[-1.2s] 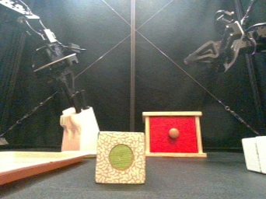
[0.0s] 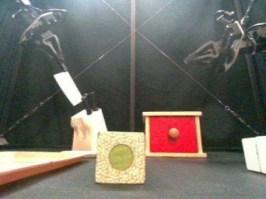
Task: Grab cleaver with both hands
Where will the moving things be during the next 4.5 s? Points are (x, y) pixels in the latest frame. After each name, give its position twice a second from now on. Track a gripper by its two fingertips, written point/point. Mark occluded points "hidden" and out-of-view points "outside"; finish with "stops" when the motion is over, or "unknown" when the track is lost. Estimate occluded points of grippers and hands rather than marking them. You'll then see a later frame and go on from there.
cleaver with black handle: (66, 83) (68, 71) (78, 54) (73, 64) (70, 56) (63, 57) (53, 71) (43, 73) (41, 70) (34, 72)
left gripper: (63, 65)/(59, 66) (63, 50)/(59, 52) (68, 31)/(64, 34) (60, 39)/(56, 43) (54, 25)/(51, 30) (43, 23)/(40, 28) (30, 36)/(26, 41) (15, 36)/(11, 41) (11, 33)/(7, 38) outside
right gripper: (185, 61)/(186, 63) (185, 61)/(186, 63) (185, 59)/(186, 61) (182, 52)/(184, 54) (171, 47)/(173, 50) (146, 47)/(148, 49) (111, 51)/(114, 54) (75, 67)/(80, 76) (63, 85)/(71, 89) (59, 87)/(64, 88)

